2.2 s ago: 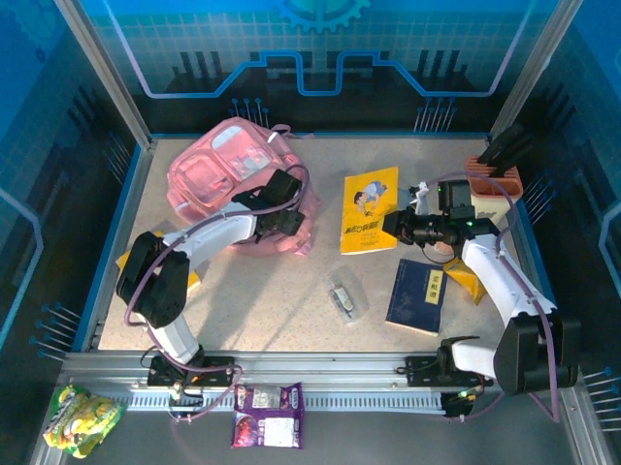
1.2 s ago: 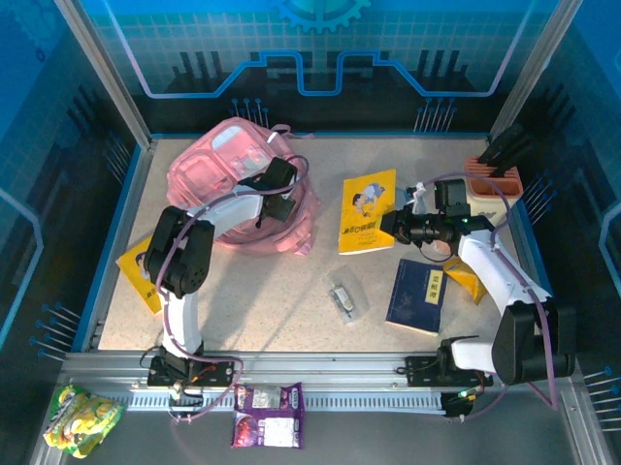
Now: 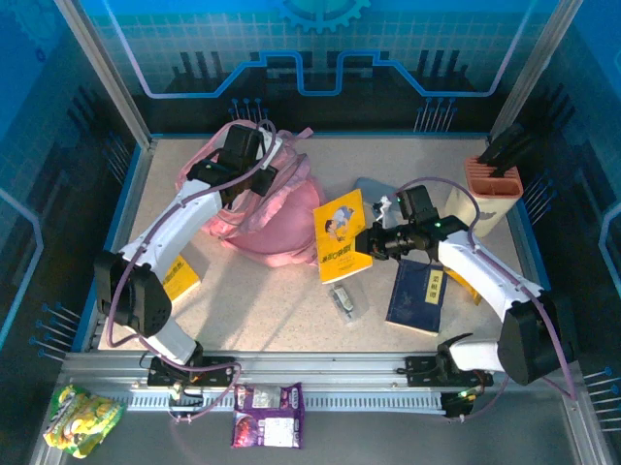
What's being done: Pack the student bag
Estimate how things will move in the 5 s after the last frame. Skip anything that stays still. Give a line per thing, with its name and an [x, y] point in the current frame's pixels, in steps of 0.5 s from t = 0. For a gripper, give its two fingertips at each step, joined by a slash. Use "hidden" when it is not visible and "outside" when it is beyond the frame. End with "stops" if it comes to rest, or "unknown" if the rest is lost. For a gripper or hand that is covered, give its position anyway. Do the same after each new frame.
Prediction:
pink backpack: [254, 195] [268, 198] [277, 201] stops
yellow book with cartoon cover: [343, 237] [309, 231] [283, 205] [273, 196] [275, 199] [274, 196] [270, 188] hidden hidden hidden hidden
dark blue book: [417, 296] [417, 296] [417, 296] [417, 296] [417, 296] [417, 296] [417, 296] [417, 296] [417, 296] [417, 296] [398, 289]
robot's left gripper: [264, 171]/[264, 171] [273, 172]/[274, 173] [279, 175]/[280, 175] [279, 174]/[279, 175] [278, 174]/[278, 175] [280, 176]/[280, 176] [279, 175]/[279, 175] [281, 189]/[285, 192] [314, 220]/[331, 224] [355, 262]/[372, 260] [357, 258]/[373, 255]
robot's right gripper: [352, 248]/[355, 250] [319, 242]/[321, 243] [290, 217]/[292, 217] [280, 212]/[291, 215] [295, 225]/[313, 225] [293, 248]/[297, 248] [305, 208]/[307, 209] [325, 213]/[336, 212] [397, 238]/[423, 247] [423, 277]/[455, 296] [395, 280]/[421, 296]

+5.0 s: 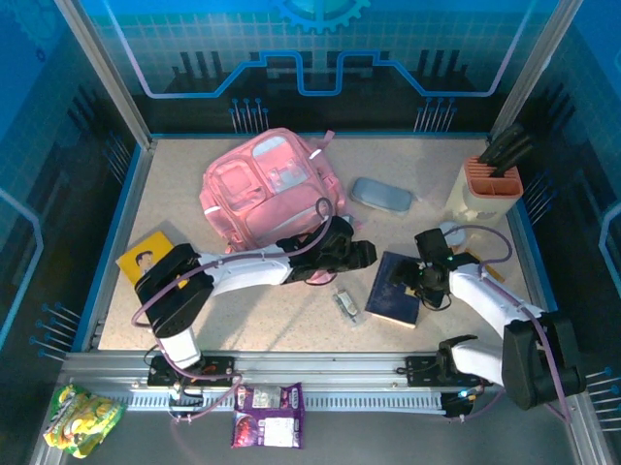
dark blue book: [398, 289] [390, 286] [390, 286] [387, 283] [386, 283] [384, 281] [381, 266] [373, 235] [363, 217] [362, 214] [364, 208]
robot's left gripper: [357, 258]/[373, 255] [362, 261]/[373, 259] [366, 267]/[373, 266] [368, 268]/[373, 267] [368, 268]/[373, 267] [368, 268]/[373, 267] [362, 260]/[376, 257] [335, 234]/[353, 226] [349, 224]/[352, 221] [351, 217]/[352, 217] [350, 213]/[351, 212]
robot's right gripper: [396, 280]/[422, 296] [397, 277]/[415, 288] [394, 287]/[414, 296] [393, 280]/[411, 288] [397, 282]/[408, 286] [400, 282]/[403, 283] [401, 271]/[402, 271] [392, 239]/[393, 239] [383, 227]/[384, 227] [376, 229]/[388, 241] [375, 224]/[377, 228]

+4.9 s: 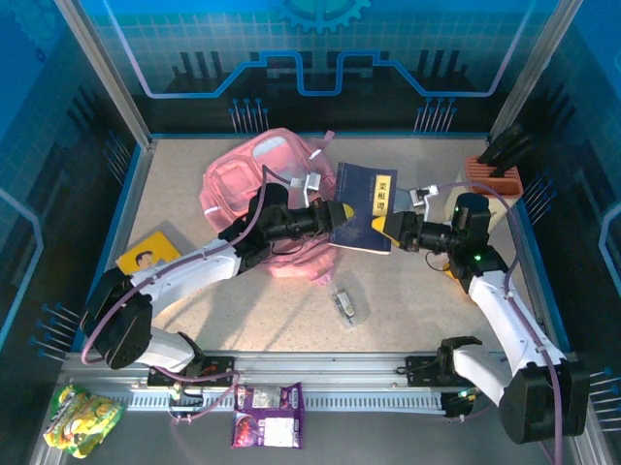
dark blue book: [364, 208] [365, 208] [374, 216] [382, 217] [384, 219] [382, 225] [336, 235] [292, 204] [286, 201] [284, 201] [275, 188]
robot's left gripper: [351, 213]/[353, 213] [345, 216]/[349, 214] [307, 213]/[327, 217] [308, 224]/[324, 233] [317, 236]/[323, 238] [311, 221]/[311, 221] [302, 172]/[302, 172] [295, 172]/[296, 173] [294, 176]/[294, 176] stops
robot's right gripper: [374, 223]/[377, 229] [375, 225]/[376, 226] [386, 231]/[387, 232] [392, 232]/[393, 233] [395, 232]/[396, 233] [395, 239]/[397, 240] [349, 249]/[350, 250] [297, 213]/[298, 214] [303, 215]/[318, 217] [304, 242]/[306, 242] [299, 214]/[302, 214]

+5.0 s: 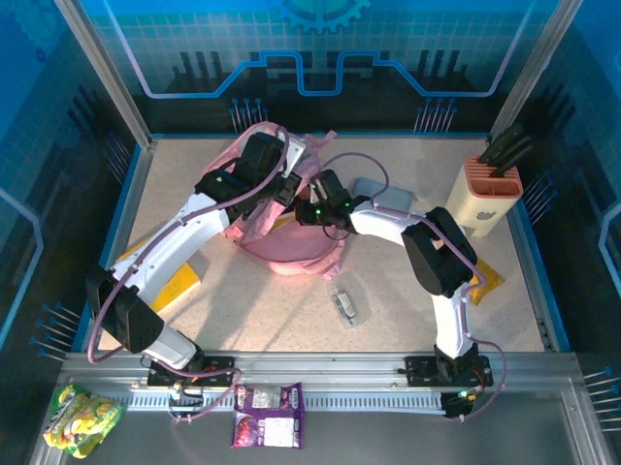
pink backpack: [278, 200] [270, 204] [266, 208] stops
yellow book with cartoon cover: [158, 271] [158, 271] [158, 271] [158, 271] [158, 271] [158, 271] [158, 271] [157, 270] [169, 274] [172, 276] [174, 278]
robot's left gripper: [290, 177]/[290, 177] [287, 202]/[287, 203] [281, 229]/[297, 232] [204, 242]/[237, 228] [140, 280]/[159, 248] [135, 283]/[150, 251] [129, 273]/[142, 243] [130, 269]/[145, 240] [160, 281]/[181, 254] [142, 261]/[164, 235] [143, 251]/[164, 226]
robot's right gripper: [299, 214]/[302, 214] [322, 226]/[334, 224] [327, 249]/[343, 243] [306, 272]/[329, 259] [302, 274]/[326, 260] [295, 267]/[320, 253] [290, 260]/[316, 247] [294, 253]/[319, 243] [298, 258]/[323, 249] [282, 278]/[306, 266] [277, 273]/[302, 261]

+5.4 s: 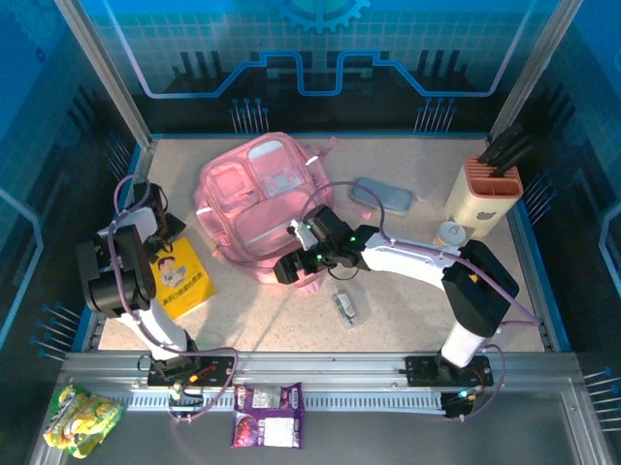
yellow book with cartoon cover: [177, 279] [187, 290] [187, 290] [194, 286] [204, 281] [215, 276] [220, 281] stops
robot's left gripper: [156, 255]/[175, 233] [163, 258]/[184, 231] [153, 297]/[168, 265] [176, 296]/[190, 267] [178, 299]/[192, 272] [183, 300]/[196, 275] [184, 300]/[198, 276] [190, 292]/[203, 269] [195, 294]/[207, 273] stops
robot's right gripper: [279, 274]/[304, 262] [261, 282]/[280, 274] [231, 291]/[247, 285] [226, 290]/[242, 283] [221, 290]/[244, 280] [225, 285]/[252, 271] [230, 305]/[255, 290] [239, 292]/[263, 281] [235, 295]/[259, 284] [229, 295]/[250, 285] [225, 290]/[240, 284]

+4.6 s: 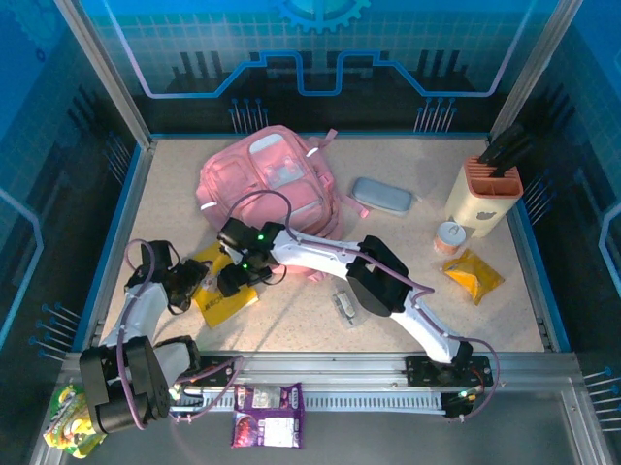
yellow book with cartoon cover: [220, 284] [218, 284] [218, 283] [224, 259] [254, 212] [293, 198] [297, 194] [304, 191] [313, 190] [326, 192] [362, 196]
robot's left gripper: [191, 295]/[203, 274] [190, 295]/[203, 274] [189, 296]/[202, 275] [168, 262]/[187, 232] [185, 226]/[201, 203] [251, 231]/[262, 216] [277, 216]/[281, 210] [288, 209]/[289, 208] [299, 206]/[301, 204] [296, 210]/[298, 209] [299, 219]/[312, 219]
robot's right gripper: [228, 294]/[248, 284] [227, 290]/[241, 284] [234, 287]/[235, 286] [232, 270]/[232, 269] [282, 224]/[282, 224] [309, 207]/[310, 208] [320, 207]/[320, 207] [327, 207]/[337, 214] [326, 205]/[333, 216] [334, 209]/[335, 211] [379, 212]/[381, 213]

